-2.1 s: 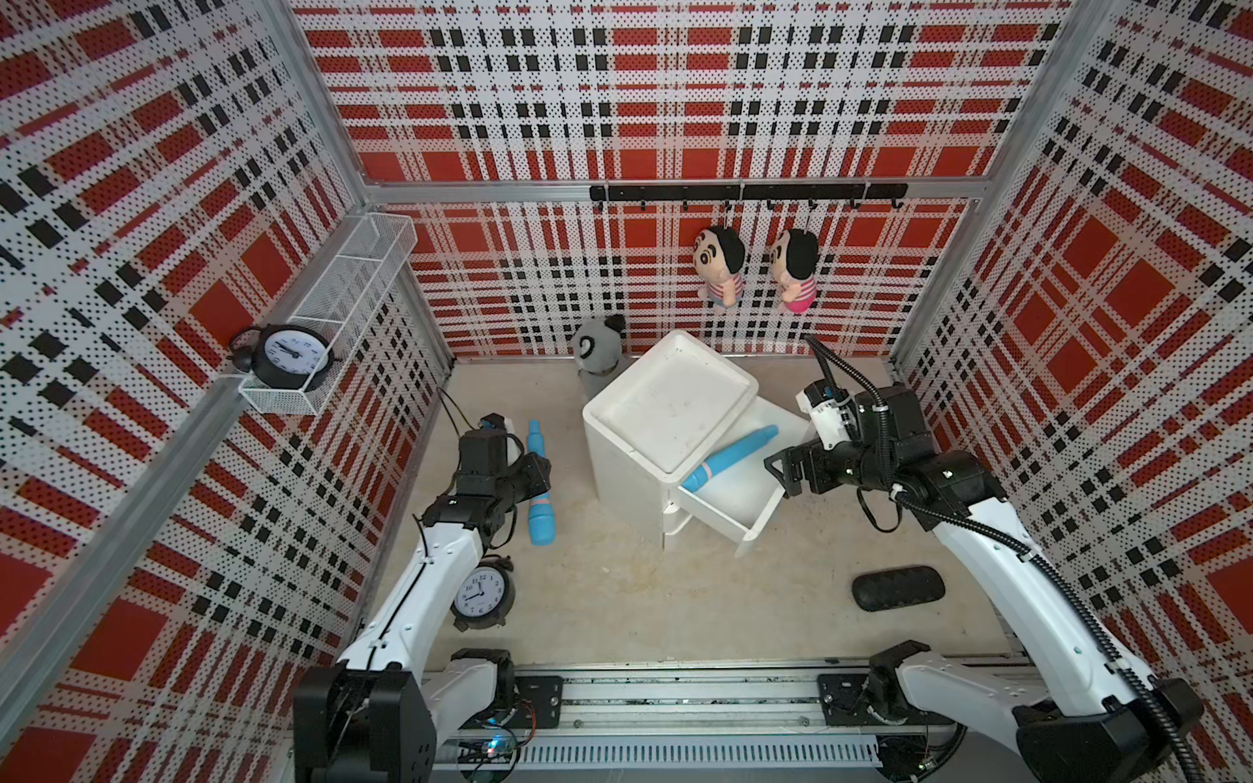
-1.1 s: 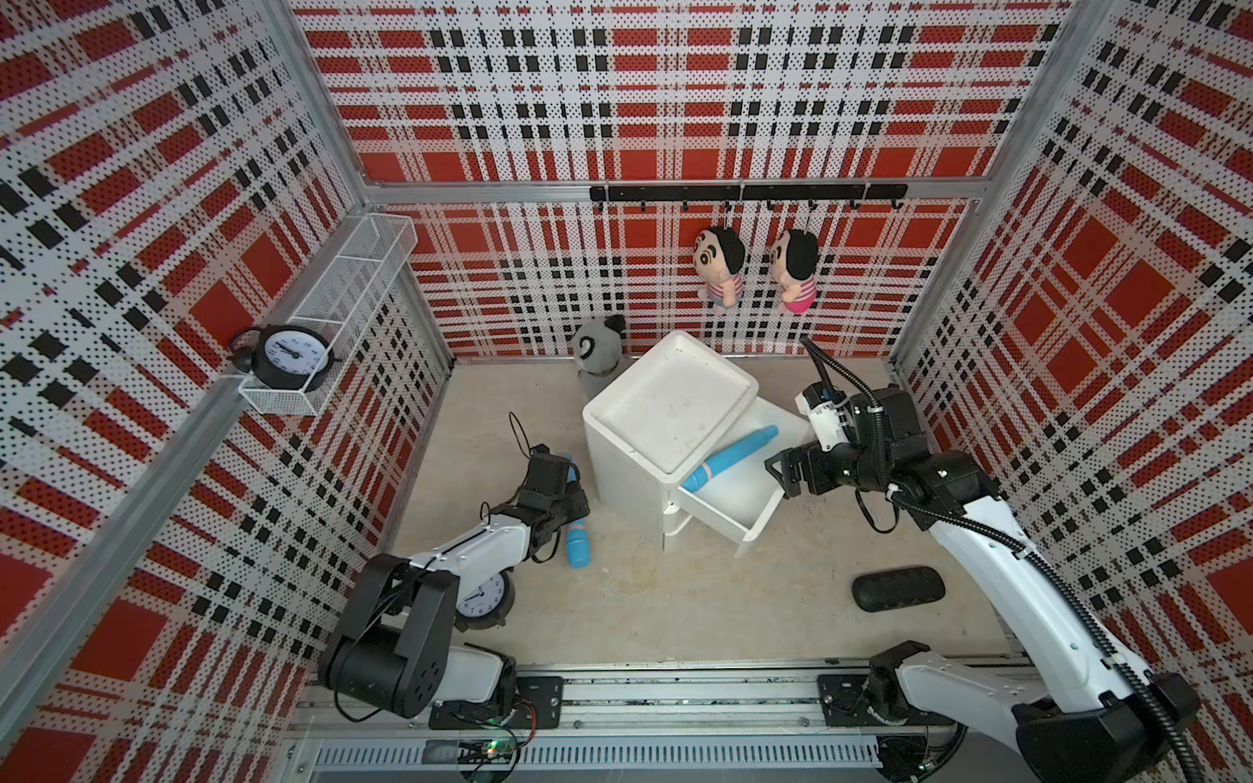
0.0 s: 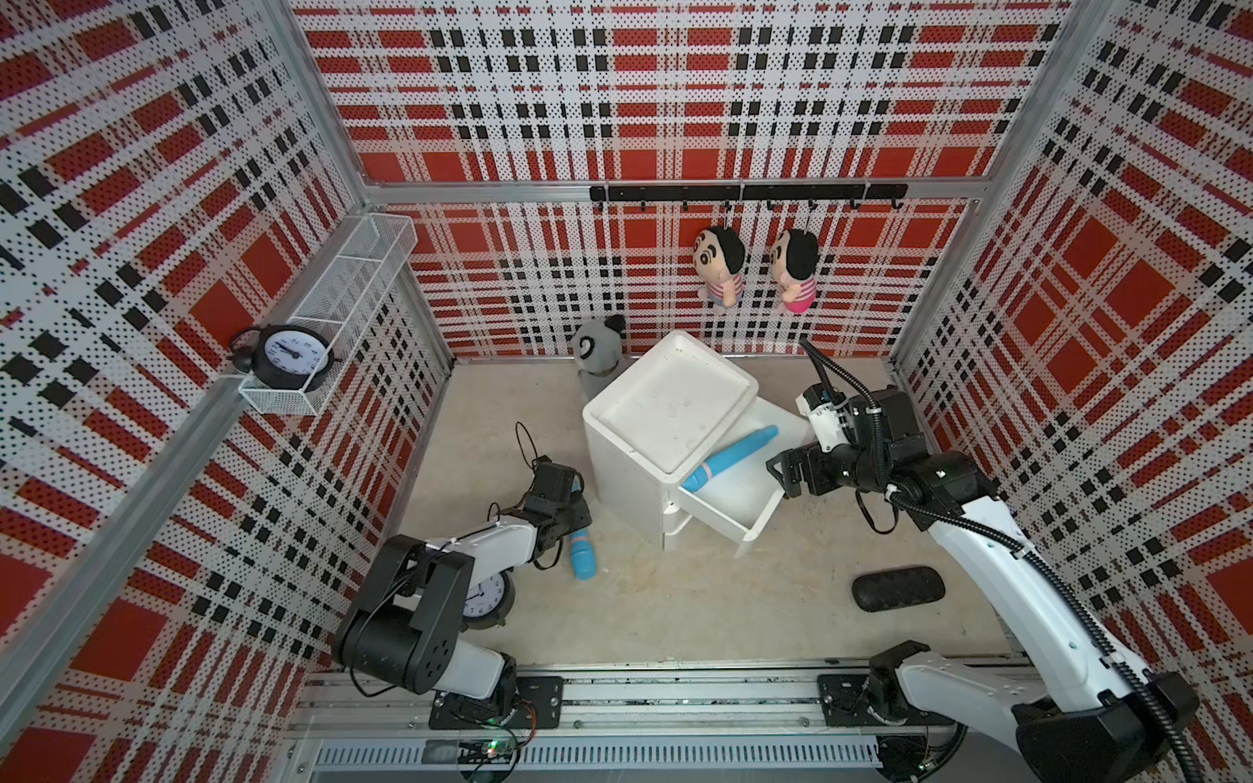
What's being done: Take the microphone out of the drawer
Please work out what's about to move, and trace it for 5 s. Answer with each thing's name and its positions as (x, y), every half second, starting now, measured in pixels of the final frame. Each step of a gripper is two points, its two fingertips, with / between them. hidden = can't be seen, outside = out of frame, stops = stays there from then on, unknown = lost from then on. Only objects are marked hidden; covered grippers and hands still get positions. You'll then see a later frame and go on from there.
robot's left gripper: (563, 516)/(584, 507) (556, 516)/(588, 503) (543, 480)/(586, 463) (531, 425)/(582, 419) (561, 384)/(616, 397) (681, 409)/(723, 450) (764, 419)/(790, 460) (767, 436)/(788, 470) stops
robot's right gripper: (768, 466)/(814, 449) (768, 467)/(814, 450) (769, 466)/(816, 450) (773, 461)/(822, 447) (778, 455)/(828, 442) (786, 454)/(839, 445) (829, 455)/(882, 461) (833, 468)/(883, 477) stops

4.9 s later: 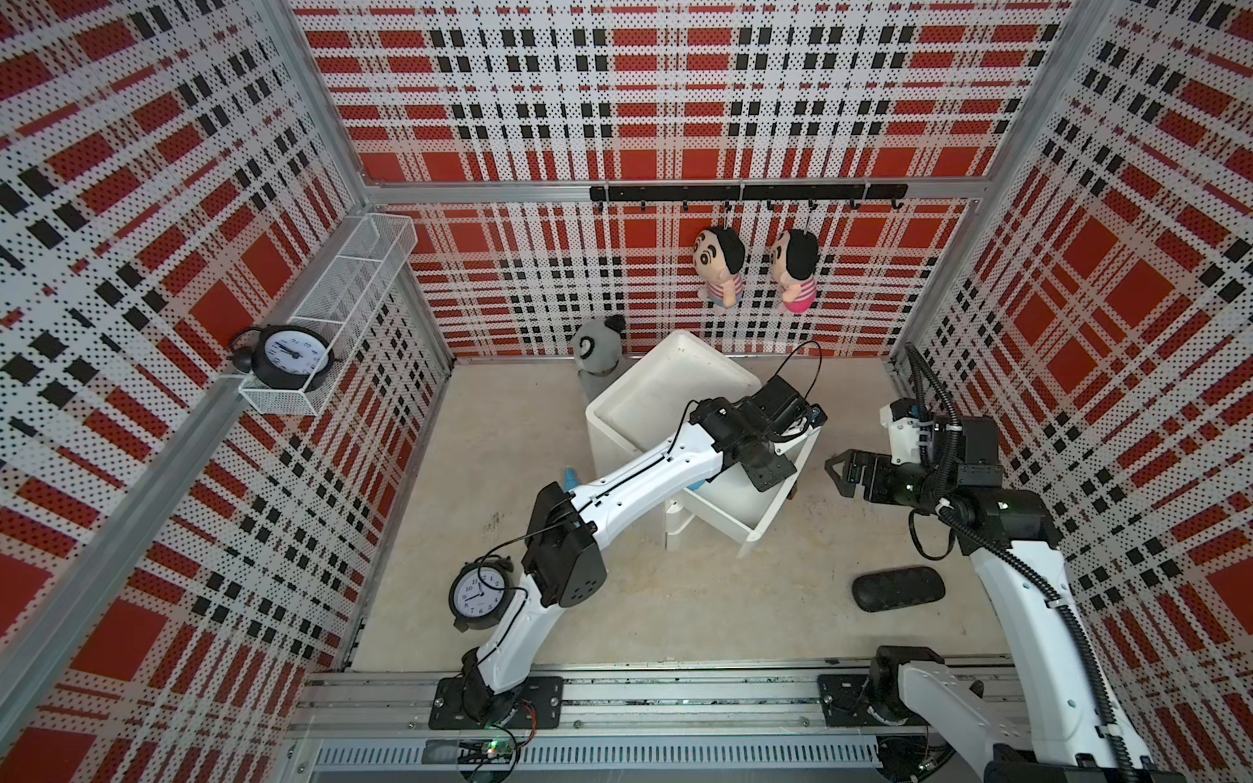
blue microphone: (734, 458) (744, 466) (748, 469) (747, 468) (749, 466) (747, 454) (738, 430) (709, 388) (619, 374) (532, 416) (513, 457)
robot's left gripper: (760, 443)/(780, 475) (760, 439)/(782, 474) (763, 452)/(776, 473) (763, 455)/(774, 471) (762, 453)/(774, 468) (761, 429)/(774, 441) (762, 407)/(776, 418) (728, 355)/(738, 361) (608, 328)/(619, 331) (512, 384)/(526, 381) (495, 436)/(510, 429)
robot's right gripper: (828, 464)/(877, 470) (828, 464)/(876, 470) (828, 464)/(876, 470) (826, 464)/(873, 470) (825, 463)/(872, 467) (826, 460)/(873, 464) (826, 459)/(873, 463) (823, 460)/(869, 462) (819, 458)/(863, 458) (808, 453)/(851, 451) (801, 448)/(843, 444)

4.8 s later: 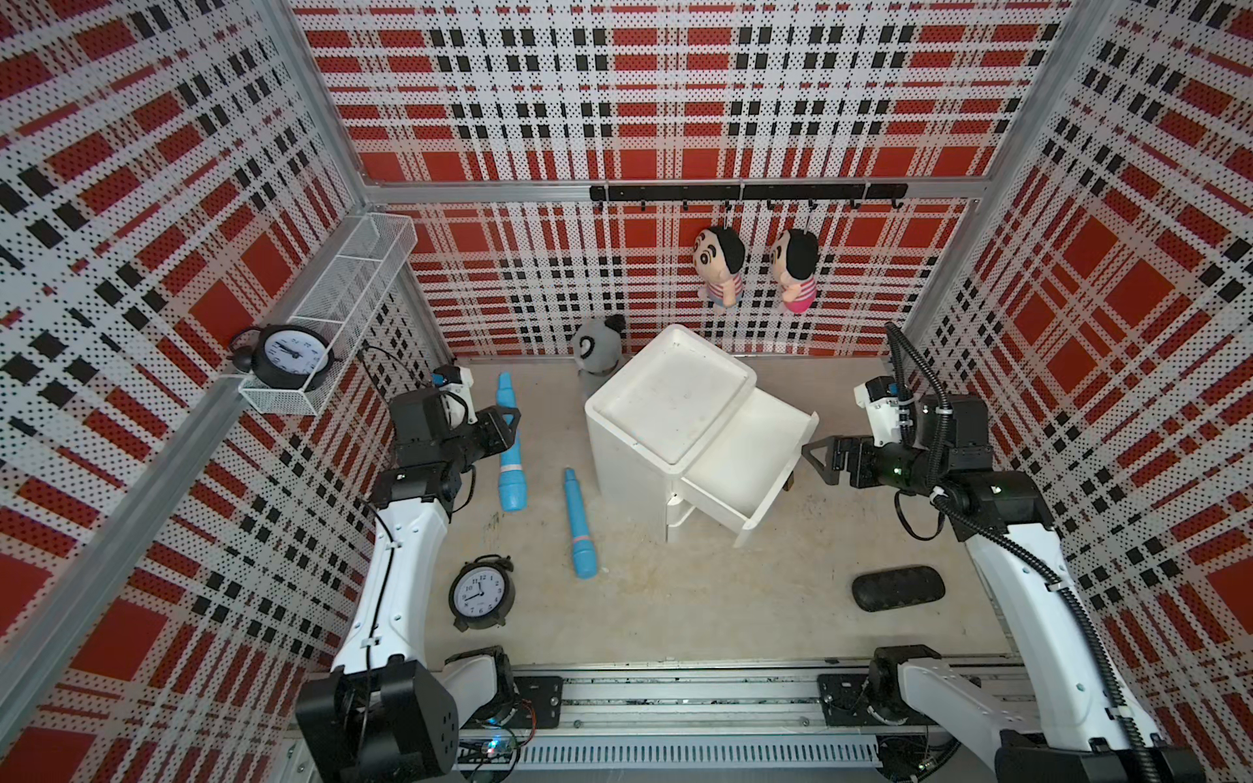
blue microphone: (509, 444) (518, 477) (537, 501) (548, 518) (550, 527) stops
robot's left gripper: (501, 419)/(516, 413) (500, 457)/(515, 450) (530, 486)/(546, 481) (538, 502)/(554, 496) (538, 510)/(554, 503) (540, 512)/(555, 505) (539, 514)/(559, 505) (536, 509)/(562, 497) (517, 460)/(559, 441) (522, 394)/(566, 381) (613, 338)/(656, 344)
robot's right gripper: (804, 450)/(847, 446) (796, 446)/(839, 441) (796, 457)/(839, 453) (795, 457)/(838, 454) (794, 457)/(837, 454) (795, 458)/(838, 454) (795, 457)/(838, 453) (794, 457)/(837, 453) (798, 459)/(843, 458) (821, 458)/(873, 463) (825, 477)/(877, 486)

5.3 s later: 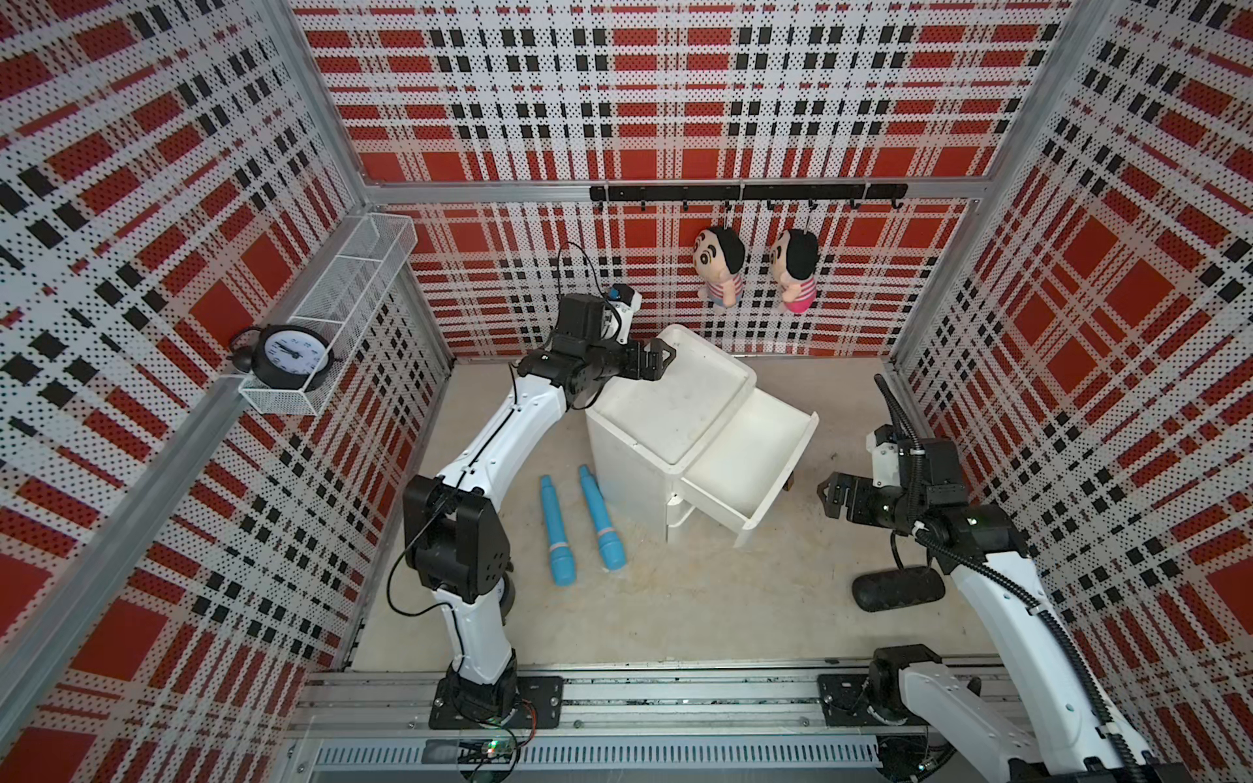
white plastic drawer: (746, 462) (746, 462) (744, 461) (732, 454) (705, 437) (689, 425) stops
robot's right gripper: (820, 489)/(872, 498) (807, 484)/(854, 491) (790, 474)/(835, 480) (776, 468)/(819, 473) (744, 451)/(785, 455) (725, 446)/(764, 452) (730, 461)/(769, 464) (731, 496)/(759, 486) (727, 496)/(745, 484) (718, 483)/(731, 473) (714, 479)/(724, 471)

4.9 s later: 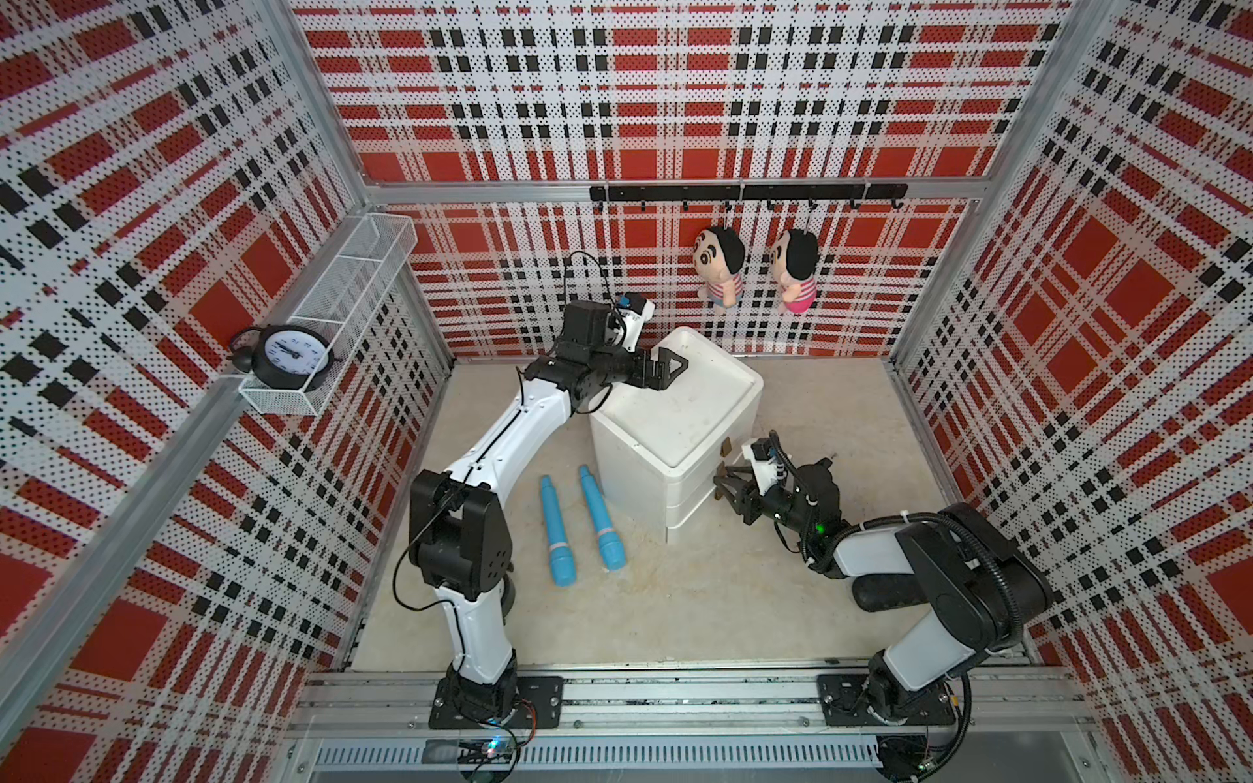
white plastic drawer: (689, 458) (689, 458) (689, 458) (699, 464) (717, 474) (737, 484) (754, 492) (760, 496) stops
robot's right gripper: (714, 480)/(724, 471) (716, 478)/(721, 474) (720, 477)/(721, 476) (731, 487)/(733, 486) (759, 497)/(761, 496) (784, 504)/(787, 504) (799, 522)/(802, 522) (818, 528)/(820, 528) (812, 509)/(859, 528) (801, 476)/(855, 491) (773, 462)/(826, 476)

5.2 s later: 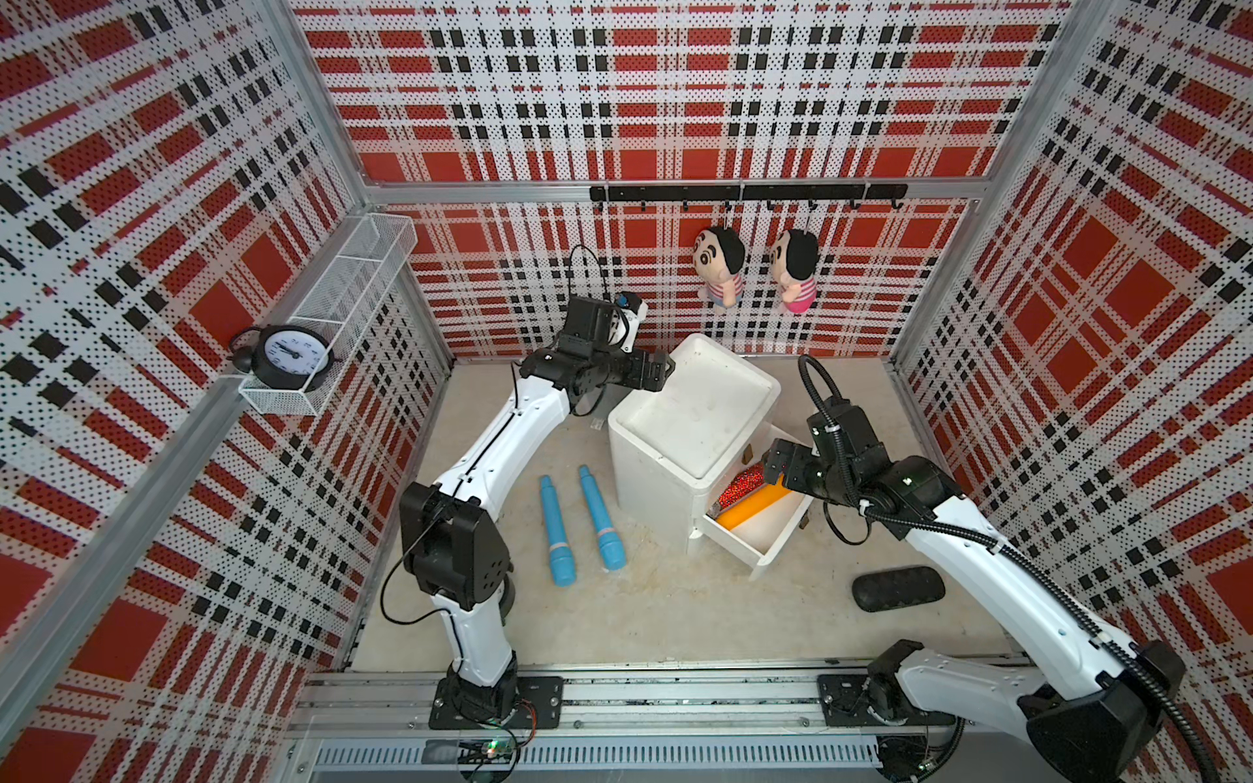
orange microphone: (769, 493) (769, 493) (769, 493) (769, 493) (768, 493) (764, 491) (762, 484) (767, 473) (793, 449) (866, 446) (883, 470)
robot's left gripper: (631, 357)/(674, 367) (630, 354)/(673, 363) (618, 330)/(666, 342) (617, 332)/(665, 345) (615, 339)/(662, 351) stops
robot's right gripper: (765, 458)/(816, 474) (782, 437)/(836, 456) (779, 441)/(834, 457) (768, 466)/(800, 486) (766, 482)/(790, 500) (752, 485)/(770, 499) (753, 477)/(769, 489) (762, 467)/(777, 478) (781, 430)/(798, 440) (877, 422)/(894, 435) (872, 471)/(891, 479)

